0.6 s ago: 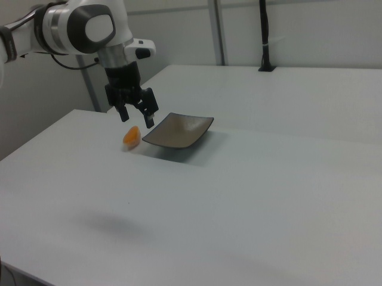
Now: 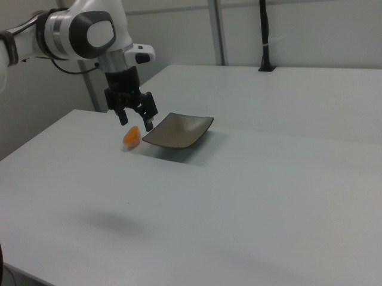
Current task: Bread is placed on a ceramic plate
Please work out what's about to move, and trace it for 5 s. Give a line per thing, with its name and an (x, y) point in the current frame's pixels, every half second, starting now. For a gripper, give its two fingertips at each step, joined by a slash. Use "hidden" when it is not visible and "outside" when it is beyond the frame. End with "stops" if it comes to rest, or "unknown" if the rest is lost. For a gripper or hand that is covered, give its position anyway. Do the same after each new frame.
orange bread roll: (132, 138) (132, 138) (132, 138) (132, 138) (132, 138) (132, 138) (132, 137) (131, 137) (134, 126) (137, 109) (151, 115)
gripper: (150, 130)/(127, 124) (148, 125)/(124, 120) (137, 114)/(114, 112) (134, 132)/(113, 130) (136, 135)/(117, 133) (135, 134)/(116, 133) (140, 136)/(121, 135) (138, 139)/(123, 138) (135, 137)/(129, 137) (140, 114)/(133, 113) (169, 111)/(159, 109)

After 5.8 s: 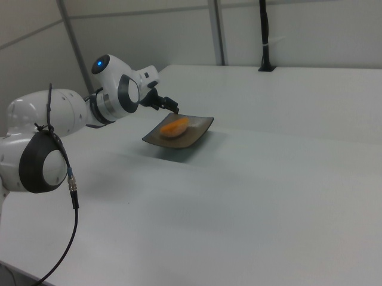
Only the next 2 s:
gripper: (177, 111)/(160, 108) (172, 117)/(155, 115) (158, 126)/(137, 126) (148, 124)/(124, 122) (148, 127)/(124, 121)

